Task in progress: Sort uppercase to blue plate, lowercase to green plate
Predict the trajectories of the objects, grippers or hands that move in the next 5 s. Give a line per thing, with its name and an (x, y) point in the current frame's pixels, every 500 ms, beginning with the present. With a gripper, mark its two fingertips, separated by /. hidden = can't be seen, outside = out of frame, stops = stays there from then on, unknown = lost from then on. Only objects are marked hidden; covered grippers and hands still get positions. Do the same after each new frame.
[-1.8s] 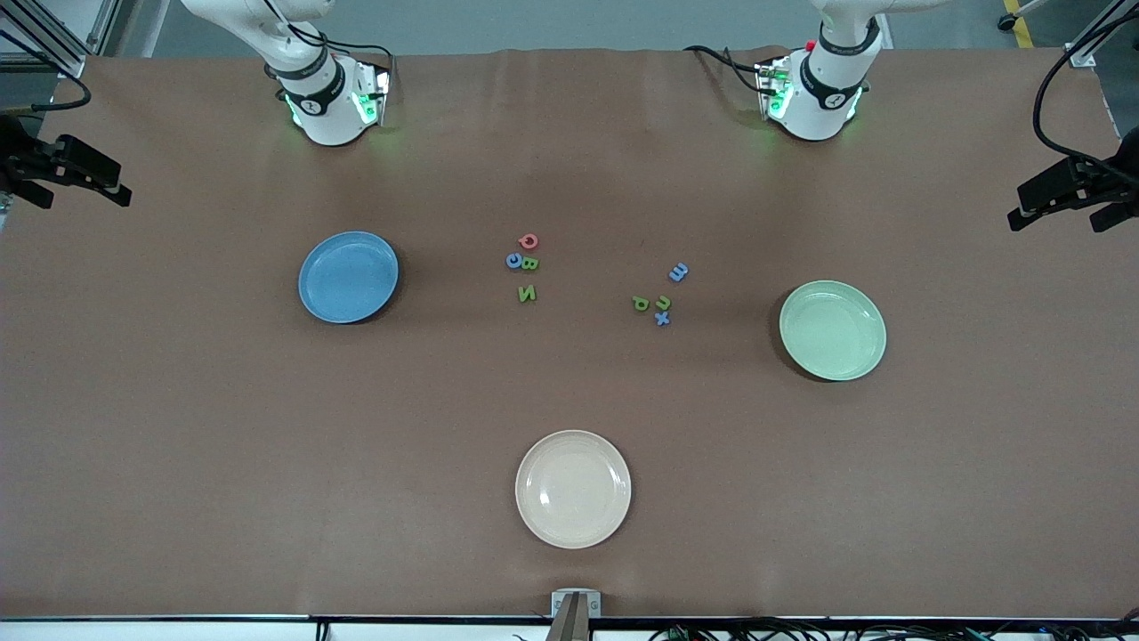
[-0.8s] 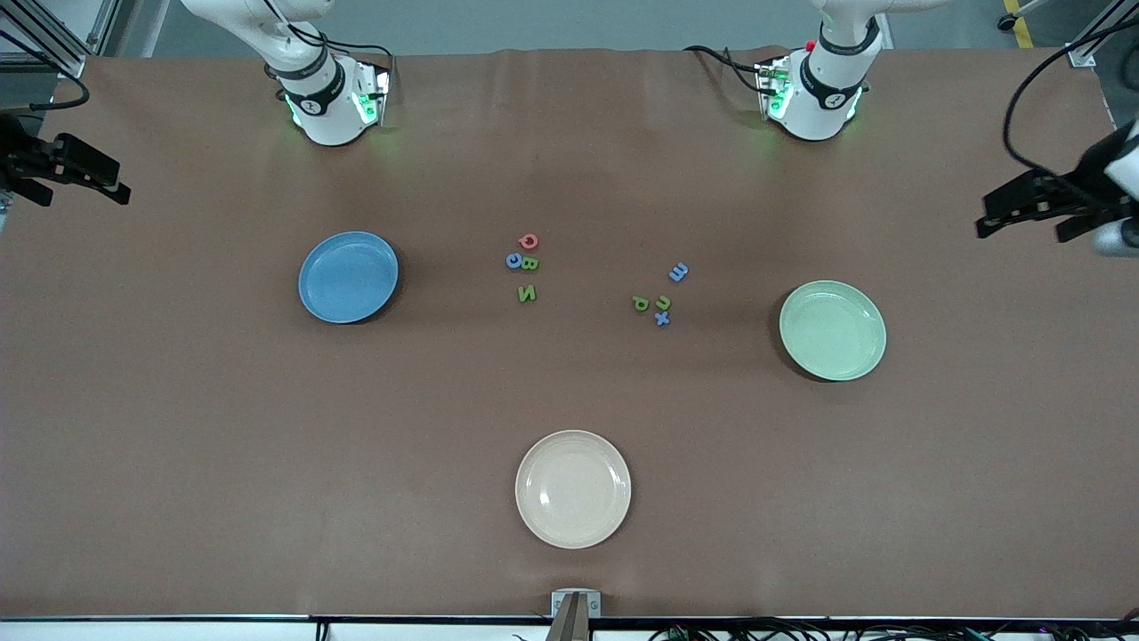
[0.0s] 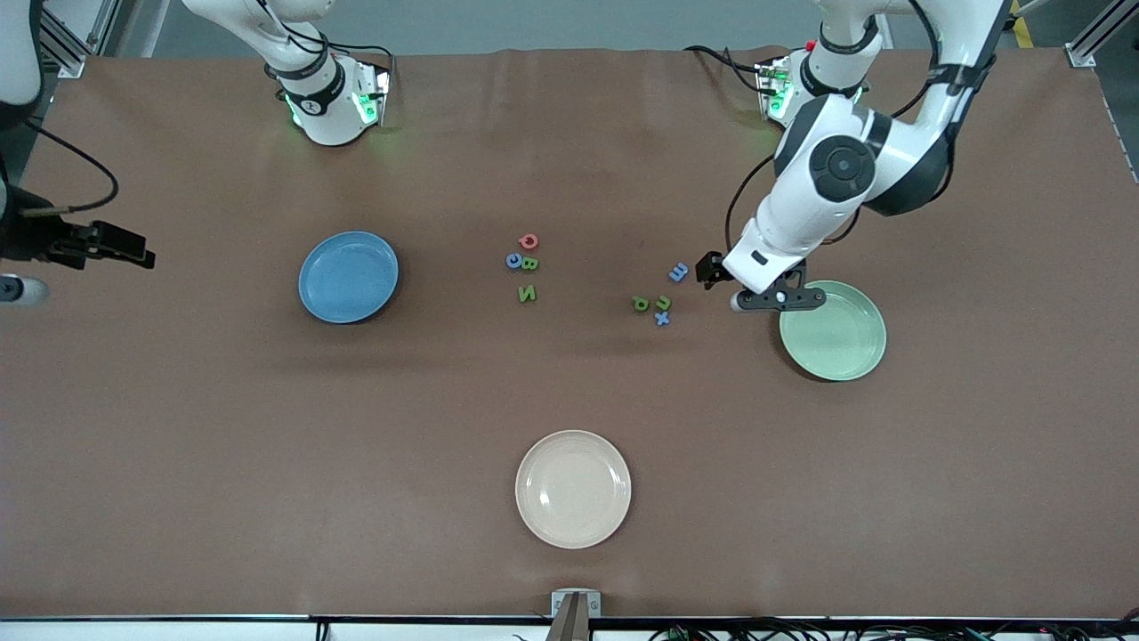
robot's left gripper: (707, 286)/(758, 284) (672, 306)/(711, 284) (670, 308)/(699, 275) (665, 293)/(693, 262) (665, 288)/(692, 258) (665, 286)/(690, 260) (664, 285)/(684, 264) (667, 282)/(679, 269) (678, 288)/(690, 275) (730, 300)/(745, 289) (779, 304)/(796, 295)
robot's right gripper: (86, 263)/(151, 262) (138, 275)/(197, 276) (277, 293)/(332, 288) (408, 280)/(459, 277) (467, 284)/(513, 282) (486, 288)/(529, 286) (498, 290)/(538, 287) (510, 297)/(538, 295) (516, 298)/(532, 297) (457, 295)/(473, 294) (367, 280)/(384, 279)

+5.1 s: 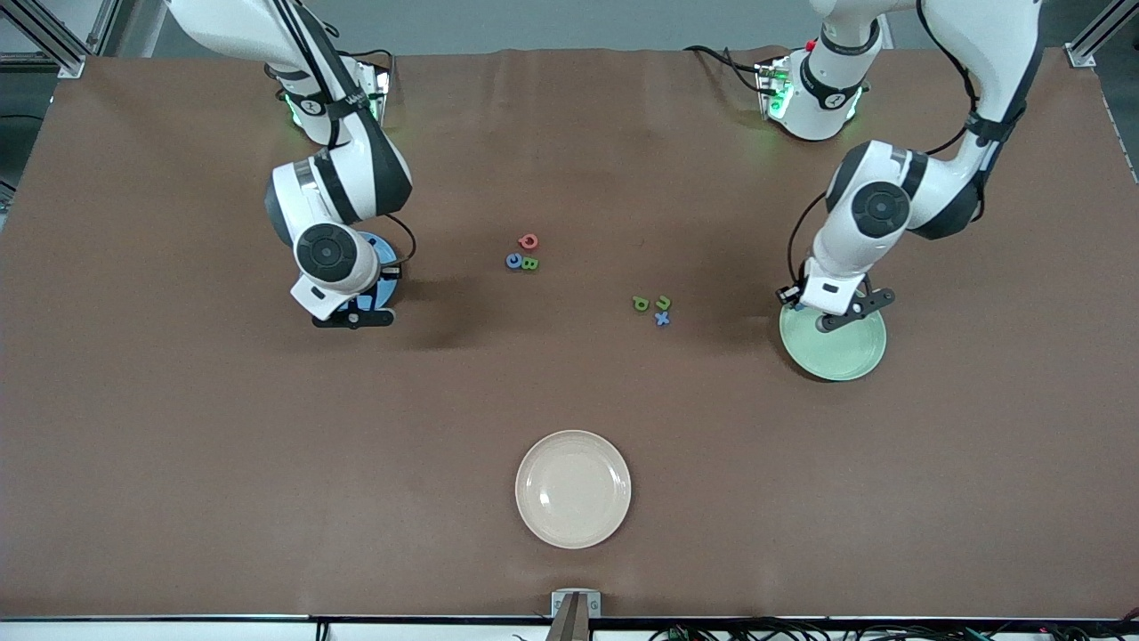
robot's left gripper: (792, 305)/(810, 297) (824, 304)/(842, 298) (813, 306)/(833, 300) (796, 309)/(835, 298) (745, 317)/(786, 300) (688, 321)/(728, 304) (668, 329)/(708, 312) (650, 318)/(690, 303) (647, 328)/(685, 314) (645, 329)/(667, 323) (648, 328)/(661, 324)
robot's right gripper: (357, 276)/(375, 276) (311, 276)/(328, 276) (320, 274)/(336, 274) (336, 269)/(366, 270) (391, 251)/(434, 261) (438, 240)/(477, 260) (478, 237)/(505, 266) (483, 245)/(508, 274) (497, 248)/(520, 277) (505, 253)/(524, 277) (509, 260)/(520, 273)

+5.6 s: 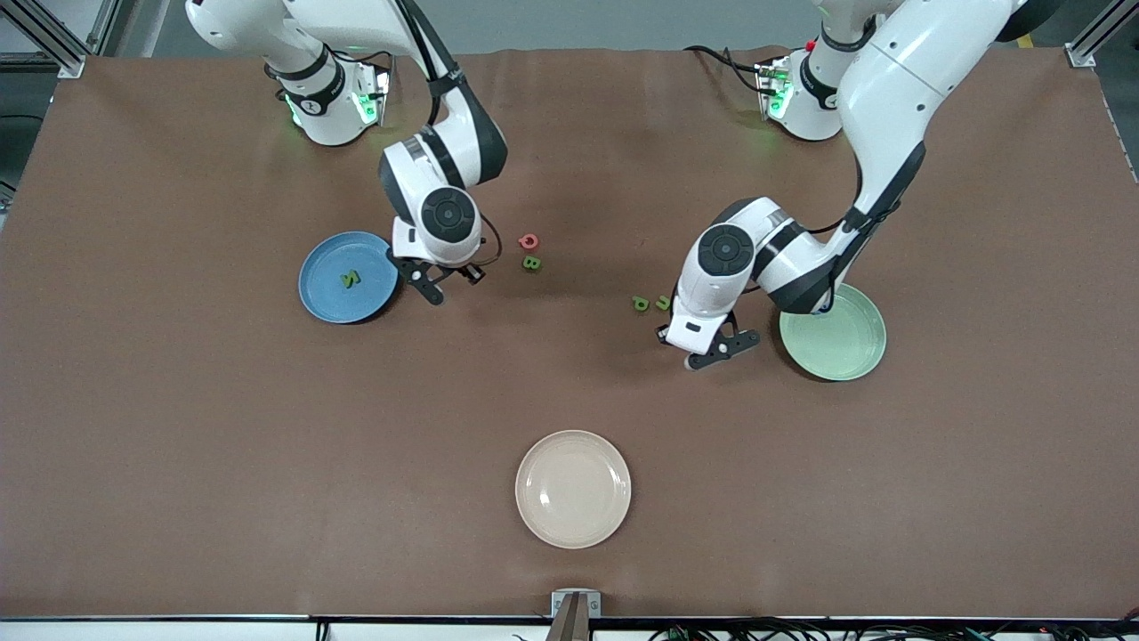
robot's left gripper: (681, 342)/(692, 337) (709, 341)/(719, 336) (756, 328)/(766, 325) (799, 328)/(810, 325) (827, 320)/(839, 319) (826, 326)/(837, 325) (806, 330)/(841, 328) (723, 323)/(767, 311) (670, 315)/(702, 287) (652, 316)/(675, 282) (656, 318)/(674, 290)
robot's right gripper: (445, 253)/(459, 267) (374, 254)/(391, 267) (338, 256)/(362, 272) (368, 249)/(407, 277) (462, 243)/(502, 265) (492, 246)/(533, 262) (502, 250)/(545, 258) (509, 255)/(550, 265) (514, 264)/(543, 271) (522, 266)/(539, 271) (507, 265)/(522, 269)

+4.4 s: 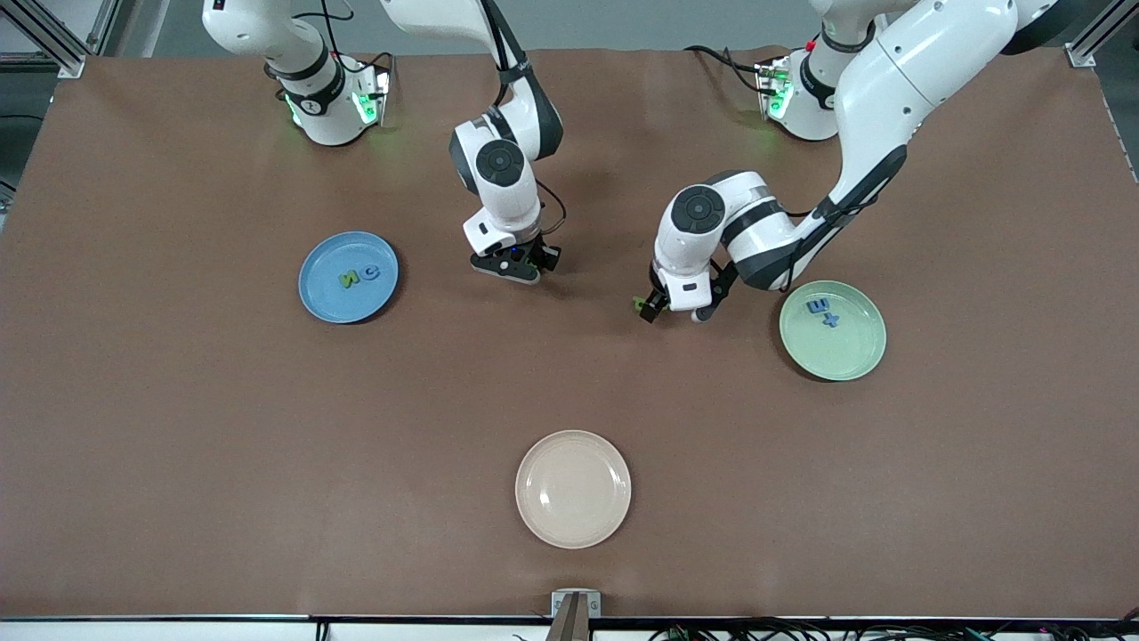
robot's left gripper: (653, 315)/(676, 280) (657, 318)/(675, 290) (655, 316)/(667, 297) (657, 313)/(664, 303) (684, 323)/(692, 314) (754, 326)/(765, 319) (802, 321)/(814, 316) (840, 321)/(853, 317) (848, 324)/(860, 321) (843, 325)/(862, 320) (818, 330)/(863, 319)
robot's right gripper: (522, 267)/(539, 271) (516, 265)/(532, 269) (438, 271)/(455, 274) (356, 275)/(374, 277) (339, 270)/(374, 274) (365, 258)/(413, 264) (452, 227)/(494, 245) (500, 214)/(526, 246) (498, 221)/(520, 253) (512, 225)/(531, 252) (523, 227)/(542, 253)

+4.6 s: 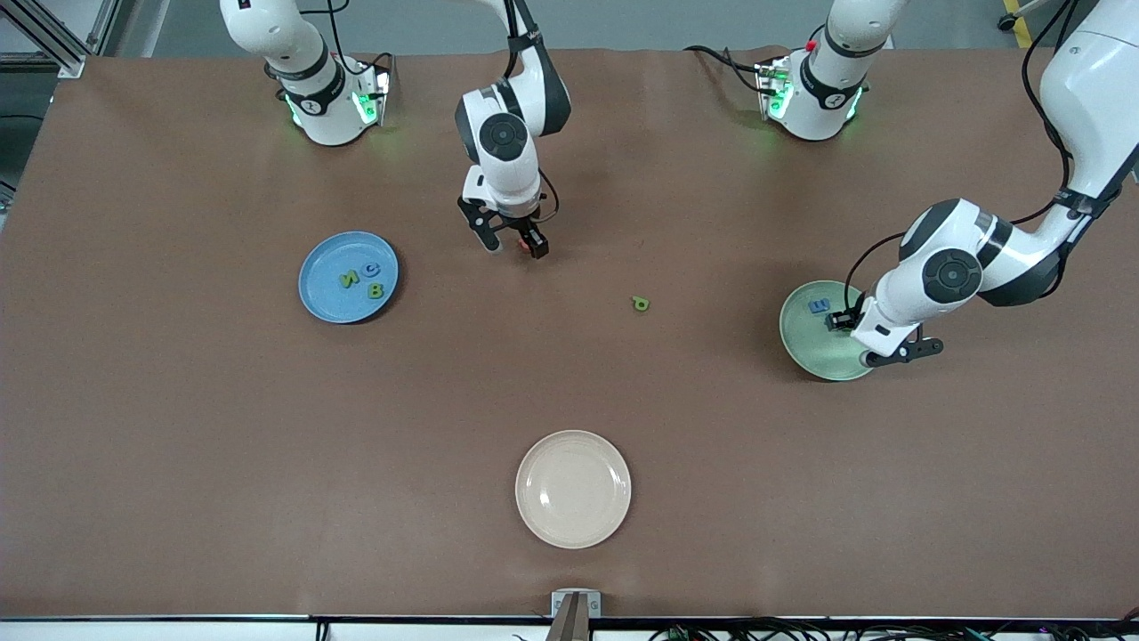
red letter Q: (529, 242) (529, 242) (529, 242) (529, 242) (514, 240) hidden hidden hidden hidden (342, 265) (342, 265)
robot's left gripper: (838, 326)/(867, 319) (800, 331)/(844, 318) (687, 324)/(728, 301) (646, 321)/(685, 298) (623, 319)/(662, 299) (620, 315)/(654, 297) (625, 314)/(652, 299) (630, 312)/(644, 304) (632, 312)/(644, 305) (659, 321)/(672, 314) (743, 329)/(757, 323)
robot's right gripper: (517, 225)/(536, 253) (523, 227)/(541, 252) (522, 230)/(538, 253) (528, 237)/(536, 249) (511, 231)/(521, 243) (425, 236)/(438, 248) (359, 242)/(375, 251) (321, 244)/(342, 256) (305, 235)/(348, 259) (218, 228)/(272, 241) (140, 244)/(205, 254)

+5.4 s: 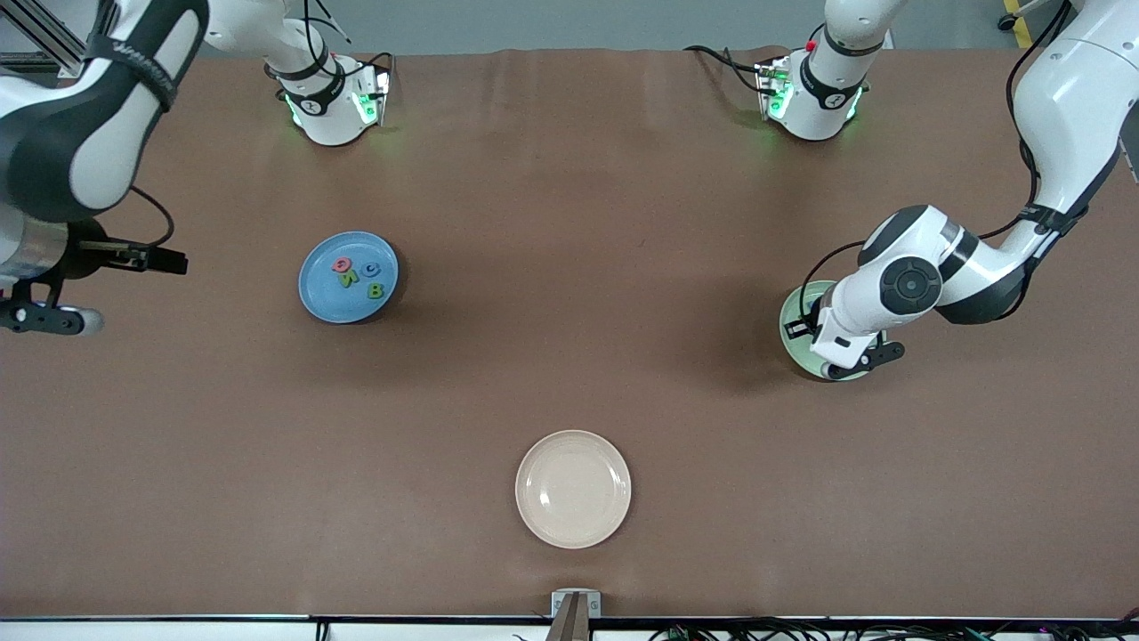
robot's left gripper: (801, 330)/(815, 325) (806, 333)/(820, 328) (799, 337)/(829, 328) (803, 352)/(846, 338) (792, 355)/(835, 343) (840, 339)/(887, 336) (959, 290)/(1016, 286) (1043, 228)/(1116, 222) (1048, 231)/(1122, 225) (1047, 241)/(1122, 235) (1053, 249)/(1128, 243)
robot's right gripper: (115, 257)/(182, 266) (114, 276)/(176, 282) (105, 286)/(168, 288) (107, 282)/(171, 283) (104, 259)/(169, 258) (69, 252)/(140, 252) (67, 254)/(137, 257) (67, 255)/(136, 258) (57, 256)/(129, 259) (37, 245)/(110, 249) (28, 226)/(103, 230)

